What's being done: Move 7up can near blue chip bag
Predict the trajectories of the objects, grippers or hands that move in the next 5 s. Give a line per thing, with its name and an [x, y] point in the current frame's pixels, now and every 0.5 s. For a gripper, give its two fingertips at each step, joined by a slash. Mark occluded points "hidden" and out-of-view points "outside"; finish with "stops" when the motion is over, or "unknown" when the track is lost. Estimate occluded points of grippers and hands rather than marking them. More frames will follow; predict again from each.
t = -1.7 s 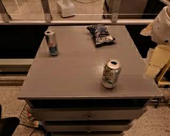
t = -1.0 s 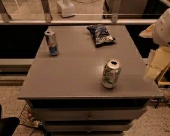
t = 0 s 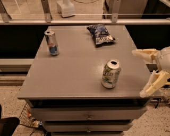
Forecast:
7up can: [111, 74] [111, 74] [111, 74] [111, 74] [111, 74] [111, 73] [110, 72] [110, 69] [110, 63] [110, 57] [110, 51]
robot gripper with yellow fingers: [142, 95]/[133, 52] [136, 95]/[128, 52] [131, 94]/[123, 52] [125, 91]/[119, 53] [119, 88]/[115, 55] [112, 82]/[111, 58] [109, 77]/[109, 60] [108, 74]/[108, 58] [108, 66]/[109, 52] [108, 59]/[109, 46] [109, 53]/[109, 42]

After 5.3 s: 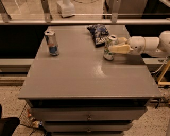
7up can: [111, 47] [111, 47] [111, 47] [112, 44] [118, 35] [123, 27] [125, 24] [126, 27] [125, 31] [123, 35] [123, 36]
robot gripper with yellow fingers: [109, 49]/[110, 40] [109, 48]/[110, 40] [109, 48]/[110, 40] [111, 45]/[112, 37] [115, 37]/[116, 28] [120, 28]/[121, 19] [121, 25]/[123, 17] [122, 28]/[124, 20] [121, 32]/[122, 25] [120, 36]/[121, 29] [120, 37]/[121, 31]

